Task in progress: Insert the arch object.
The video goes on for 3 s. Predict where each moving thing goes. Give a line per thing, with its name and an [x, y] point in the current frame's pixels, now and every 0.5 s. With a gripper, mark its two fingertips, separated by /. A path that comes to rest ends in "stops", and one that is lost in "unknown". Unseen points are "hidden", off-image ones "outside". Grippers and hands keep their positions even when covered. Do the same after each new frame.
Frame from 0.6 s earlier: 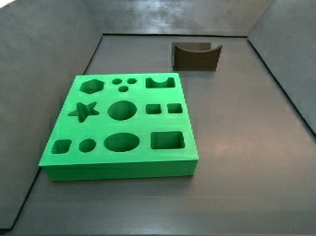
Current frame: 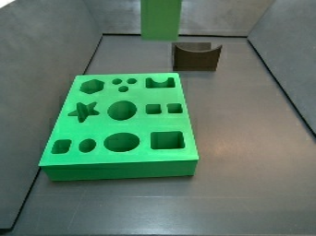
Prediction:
green arch block: [161, 6] [160, 31] [162, 58] [161, 60] [161, 61] [161, 71] [161, 80]
robot gripper: outside [140, 29]/[181, 30] [145, 56]/[182, 57] [144, 59]/[180, 59] [143, 60]/[179, 61] [144, 72]/[179, 72] [145, 82]/[178, 82]

